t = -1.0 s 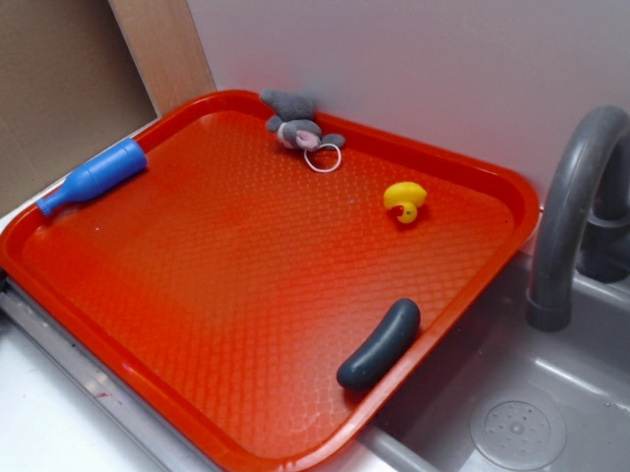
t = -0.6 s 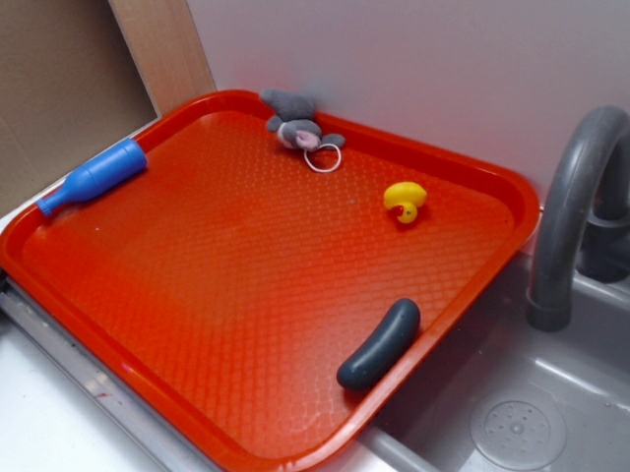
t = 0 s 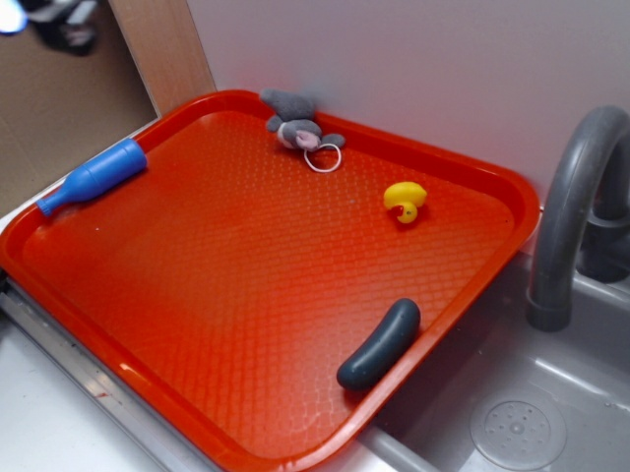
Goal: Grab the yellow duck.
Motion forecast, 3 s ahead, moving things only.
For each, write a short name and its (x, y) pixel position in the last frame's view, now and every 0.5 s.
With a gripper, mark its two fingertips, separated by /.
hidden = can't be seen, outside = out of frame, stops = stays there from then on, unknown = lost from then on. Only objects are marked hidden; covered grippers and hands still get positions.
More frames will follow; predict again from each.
yellow rubber duck: (405, 201) (405, 201) (405, 201) (405, 201) (405, 201) (334, 160) (263, 119)
robot's right gripper: (31, 36)/(91, 52) (226, 65)/(281, 71) (338, 137)/(394, 162) (368, 181)/(422, 214) (382, 195)/(430, 226) (374, 202)/(413, 225) (280, 134)/(325, 151)

